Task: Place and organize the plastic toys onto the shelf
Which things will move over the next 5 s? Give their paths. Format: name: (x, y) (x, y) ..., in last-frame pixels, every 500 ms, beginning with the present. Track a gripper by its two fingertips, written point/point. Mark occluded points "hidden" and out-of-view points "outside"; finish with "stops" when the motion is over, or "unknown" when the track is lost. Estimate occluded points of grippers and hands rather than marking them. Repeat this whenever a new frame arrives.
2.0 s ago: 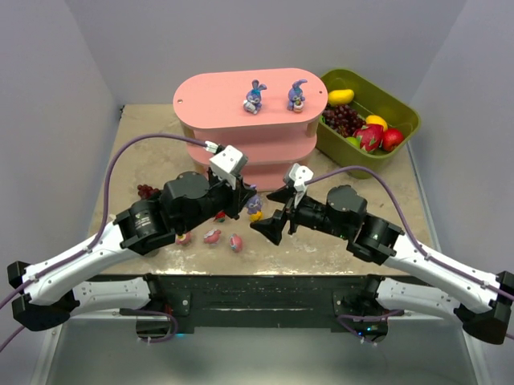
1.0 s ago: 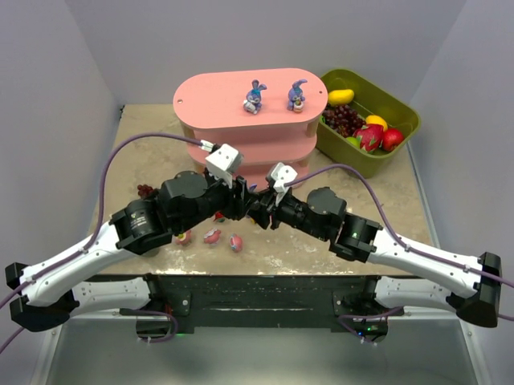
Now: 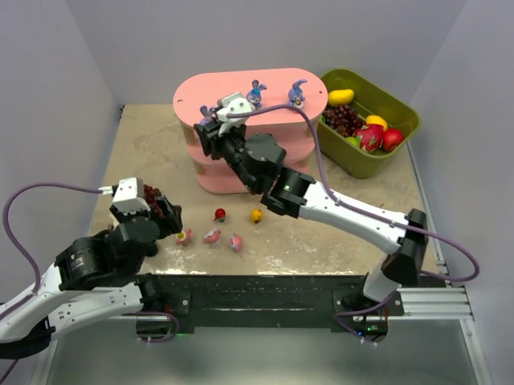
purple bunny figurine: (208, 120) (190, 112) hidden hidden hidden hidden hidden (199, 105) stops
robot's left gripper: (151, 211)/(178, 206) (142, 220)/(168, 212) (146, 219)/(172, 212) (146, 219)/(172, 212) (146, 219)/(172, 212) (146, 219)/(172, 212) (146, 219)/(172, 212) (146, 219)/(172, 212) (151, 217)/(178, 211) (170, 213)/(199, 211) (211, 229)/(234, 231)
robot's right gripper: (197, 124)/(209, 118) (180, 105)/(192, 101) (190, 94)/(203, 90) (192, 95)/(204, 91) (186, 97)/(210, 90) (184, 98)/(214, 91) (183, 100)/(216, 91) (188, 87)/(225, 76) (233, 109)/(270, 98) (259, 187)/(289, 174) (258, 218)/(281, 205)

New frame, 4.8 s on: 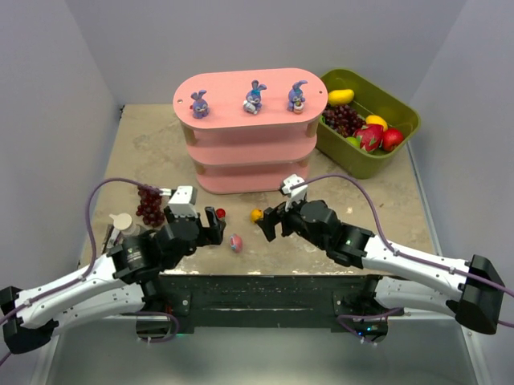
robot's left gripper: (197, 221)/(223, 222) (223, 235)/(239, 237) (208, 221)/(228, 221) (197, 220)/(218, 219) (195, 220)/(217, 219) (195, 220)/(217, 219) (194, 220)/(216, 219) (190, 219)/(212, 218) (187, 210)/(211, 209) stops
robot's right gripper: (257, 220)/(280, 205) (263, 220)/(277, 214) (240, 258)/(242, 256) (229, 254)/(231, 253) (235, 248)/(237, 247) (242, 240)/(243, 239) (242, 238)/(253, 233) (234, 249)/(252, 237) (226, 243)/(247, 229) (227, 235)/(242, 226) (229, 232)/(244, 223)

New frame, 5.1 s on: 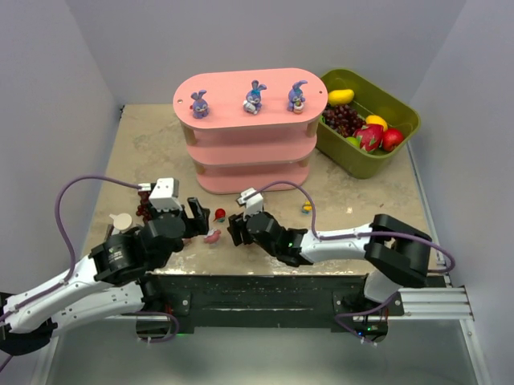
robot's right gripper: (229, 228)/(244, 219) (247, 186)/(264, 181) (272, 163)/(290, 160) (278, 151)/(296, 148) (278, 146)/(295, 143) (278, 146)/(295, 143) (278, 147)/(297, 144) (278, 148)/(298, 145) (278, 147)/(300, 145) (280, 146)/(307, 142) (272, 173)/(294, 160)

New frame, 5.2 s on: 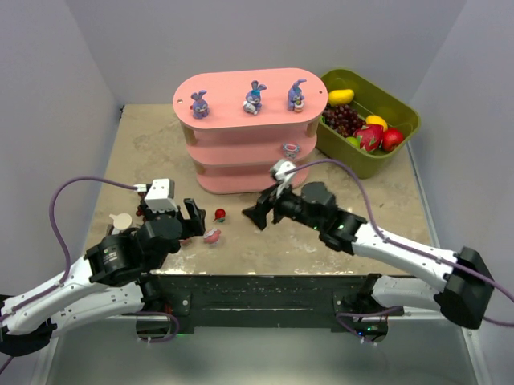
pink toy with white trim: (212, 237) (212, 237) (212, 237) (212, 237) hidden hidden hidden (221, 220) (221, 219) (222, 219) hidden
robot's right gripper: (243, 211)/(260, 193) (215, 252)/(228, 233) (202, 240)/(220, 226) (198, 239)/(217, 226) (204, 240)/(221, 227) (217, 240)/(236, 226) (227, 235)/(246, 224) (231, 224)/(250, 217) (228, 227)/(248, 219) (218, 231)/(240, 225) (214, 226)/(237, 227)

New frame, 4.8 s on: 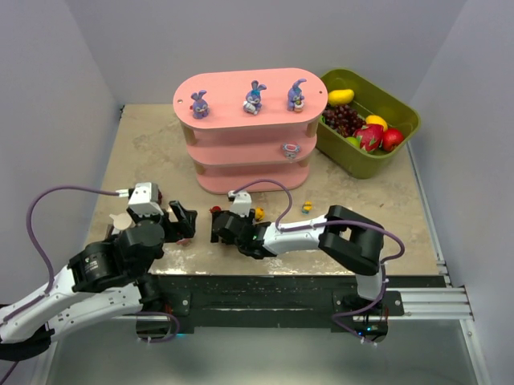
robot's right gripper: (214, 229)/(237, 228) (213, 221)/(234, 223) (218, 218)/(234, 219) (227, 221)/(243, 219) (226, 212)/(243, 208) (241, 177)/(259, 175) (243, 164)/(261, 162) (244, 159)/(262, 157) (241, 156)/(259, 154) (238, 153)/(258, 150) (236, 153)/(258, 149)

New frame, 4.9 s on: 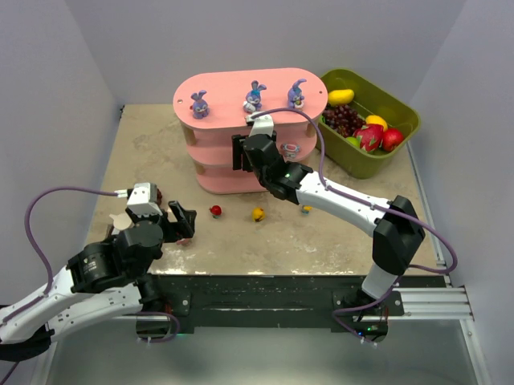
robot's left gripper: (167, 213)/(194, 211) (167, 213)/(194, 211) (168, 213)/(194, 211) (168, 213)/(194, 211) (168, 213)/(194, 211) (168, 213)/(194, 211) (167, 213)/(194, 211) (168, 213)/(194, 211) (163, 211)/(190, 208) (156, 209)/(182, 205) (155, 209)/(182, 205)
robot's right gripper: (237, 153)/(258, 149) (239, 156)/(265, 152) (249, 157)/(268, 154) (256, 156)/(259, 156) (257, 161)/(259, 160) (258, 156)/(260, 156) (260, 153)/(262, 153) (255, 159)/(266, 158) (216, 216)/(231, 209) (185, 252)/(186, 252) (169, 254)/(169, 254)

